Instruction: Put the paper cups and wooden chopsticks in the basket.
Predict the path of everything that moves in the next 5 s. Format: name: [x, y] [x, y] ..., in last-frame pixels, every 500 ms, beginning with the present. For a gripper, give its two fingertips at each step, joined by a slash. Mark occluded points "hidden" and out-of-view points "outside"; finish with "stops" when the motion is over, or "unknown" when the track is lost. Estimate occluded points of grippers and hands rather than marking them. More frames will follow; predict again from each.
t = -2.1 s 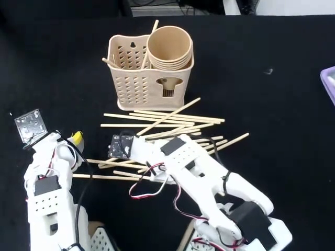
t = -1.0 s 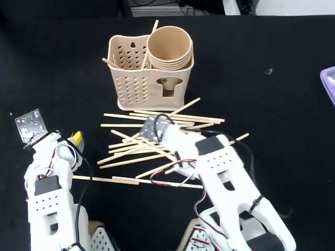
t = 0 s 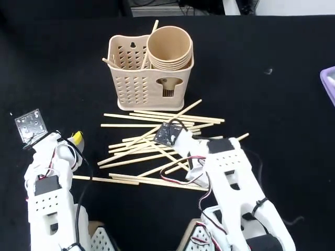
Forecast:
wooden chopstick: [158, 181] [158, 181] [158, 182] [157, 183] [156, 183] [156, 184] [156, 184] [156, 185] [143, 128] [131, 71] [122, 41]
wooden chopstick: [161, 184] [161, 185] [161, 187] [160, 187] [159, 187] [159, 187] [159, 187] [159, 187] [144, 130] [130, 73] [120, 43]
right gripper: [198, 177]/[207, 166] [179, 193]/[185, 179] [180, 193]/[184, 182] [176, 193]/[179, 184] [172, 192]/[175, 185] [171, 192]/[173, 186] [172, 192]/[174, 186] [173, 192]/[175, 187] [154, 141]/[159, 135] [135, 90]/[143, 84] [119, 49]/[127, 43]

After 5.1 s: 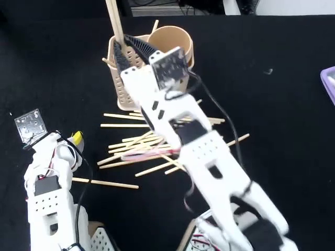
wooden chopstick: [120, 37] [129, 45] [138, 53] [142, 57] stops
wooden chopstick: [118, 38] [121, 48] [124, 58] [125, 62] stops
wooden chopstick: [179, 165] [179, 165] [179, 165] [179, 166] [179, 167] [179, 167] [179, 167] [178, 167] [178, 171] [176, 177] [176, 177]
wooden chopstick: [207, 154] [207, 154] [207, 154] [207, 154] [207, 154] [207, 154] [207, 154] [207, 154] [209, 163] [214, 183] [214, 183]
right gripper: [116, 42]/[124, 36] [115, 46]/[130, 36] [115, 49]/[135, 36] [131, 79]/[151, 64] [158, 126]/[172, 112] [185, 173]/[194, 159] [184, 169]/[192, 157] [182, 169]/[190, 157] [181, 178]/[186, 167] [181, 180]/[183, 175] [181, 180]/[183, 176]

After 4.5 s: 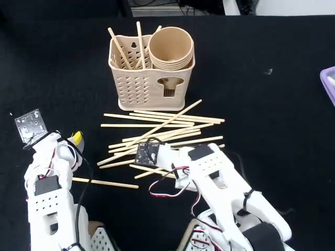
wooden chopstick: [142, 58] [142, 58] [142, 58] [142, 58] [142, 58] [142, 58] [140, 58] [135, 59] stops
wooden chopstick: [176, 177] [176, 177] [169, 147] [156, 98] [140, 46] [126, 17] [125, 38] [127, 60] stops
wooden chopstick: [214, 183] [214, 183] [196, 153] [168, 103] [142, 50] [128, 19] [127, 39] [130, 59] stops
right gripper: [181, 180]/[183, 175] [181, 180]/[183, 176] [171, 152]/[175, 147] [155, 104]/[162, 100] [135, 47]/[145, 43] [118, 9]/[129, 7] [120, 20]/[135, 14] [131, 55]/[150, 44] [147, 128]/[161, 112] [155, 158]/[167, 135] [156, 161]/[166, 139]

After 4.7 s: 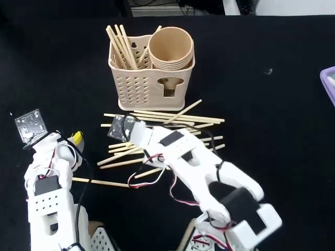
wooden chopstick: [141, 146] [142, 151] [142, 157] [141, 162] [139, 166] [137, 164] [133, 142] [130, 104] [124, 47] [125, 31] [128, 42]
wooden chopstick: [155, 143] [155, 149] [155, 156] [155, 161] [154, 165] [153, 165] [155, 150] [154, 122] [136, 71] [130, 50] [132, 53]
wooden chopstick: [154, 139] [154, 146] [154, 153] [154, 158] [153, 161] stops
wooden chopstick: [162, 149] [160, 154] [158, 158] [156, 163] [154, 167] stops
wooden chopstick: [177, 144] [177, 147] [178, 150] stops
wooden chopstick: [168, 132] [166, 136] [165, 140] stops
wooden chopstick: [164, 123] [164, 118] [164, 113] [164, 110] stops
right gripper: [156, 160]/[167, 134] [156, 162]/[164, 143] [156, 163]/[161, 152] [156, 166]/[159, 159] [155, 170]/[157, 163] [154, 170]/[156, 163] [147, 151]/[151, 145] [139, 118]/[146, 111] [122, 54]/[132, 47] [118, 28]/[129, 22] [124, 34]/[139, 25]

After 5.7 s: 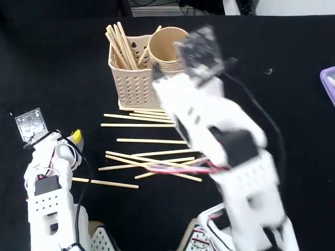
beige plastic basket: [152, 73] [152, 73] [152, 73] [152, 73] [148, 75] [143, 77] [140, 79] stops
stack of paper cups: [171, 55] [171, 55] [171, 55] [171, 55] [166, 58] [160, 62] [156, 65] stops
wooden chopstick: [131, 59] [131, 59] [131, 59] [131, 59] [129, 59] [126, 59] stops
wooden chopstick: [125, 64] [125, 64] [125, 64] [125, 64] [122, 64] [119, 63] stops
wooden chopstick: [127, 60] [127, 60] [127, 60] [127, 60] [125, 60] [121, 60] stops
wooden chopstick: [130, 59] [130, 59] [130, 59] [130, 59] [127, 59] [124, 59] stops
wooden chopstick: [128, 59] [128, 59] [128, 59] [128, 59] [126, 59] [123, 59] stops
wooden chopstick: [164, 110] [164, 110] [164, 110] [164, 110] [162, 114] [160, 119] [159, 122] [159, 123] [165, 127] [168, 129] [168, 129]
wooden chopstick: [180, 116] [180, 116] [180, 116] [180, 116] [177, 120] [175, 126] [173, 129] [173, 130] [173, 132] stops
wooden chopstick: [175, 118] [175, 118] [175, 118] [175, 118] [174, 123] [172, 128] [171, 132] [171, 132] [171, 134] stops
wooden chopstick: [149, 119] [149, 119] [149, 119] [149, 119] [149, 121] [148, 124] [148, 125] [147, 126] [147, 128] stops
wooden chopstick: [147, 125] [147, 125] [147, 125] [147, 125] [147, 128] [146, 131] [146, 132] stops
right gripper: [155, 64]/[181, 47] [209, 113]/[233, 109] [216, 99]/[238, 102] [211, 102]/[232, 102] [206, 114]/[224, 112] [201, 128]/[215, 124] [198, 134]/[211, 128] [198, 126]/[214, 122] [200, 134]/[214, 130] [196, 148]/[208, 139] [187, 162]/[198, 147]

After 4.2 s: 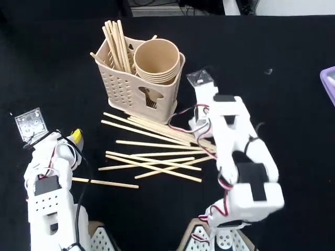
wooden chopstick: [153, 161] [153, 161] [153, 160] [153, 159] [151, 164] [149, 169] [147, 170] [145, 181] [155, 171] [153, 151] [152, 150]
wooden chopstick: [153, 168] [153, 168] [153, 168] [153, 167] [152, 171] [150, 175] [146, 178] [142, 184] [143, 171] [142, 149] [145, 150]
wooden chopstick: [181, 165] [181, 166] [182, 167] [182, 167] [182, 169] [181, 172] [178, 173] [176, 185] [175, 179] [173, 164] [176, 164]
right gripper: [202, 139]/[214, 134] [193, 153]/[204, 142] [184, 168]/[194, 151] [175, 182]/[184, 159] [173, 183]/[181, 164] [171, 184]/[175, 172] [163, 187]/[168, 175] [161, 190]/[164, 182] [159, 178]/[162, 171] [155, 159]/[159, 152] [155, 159]/[159, 152]

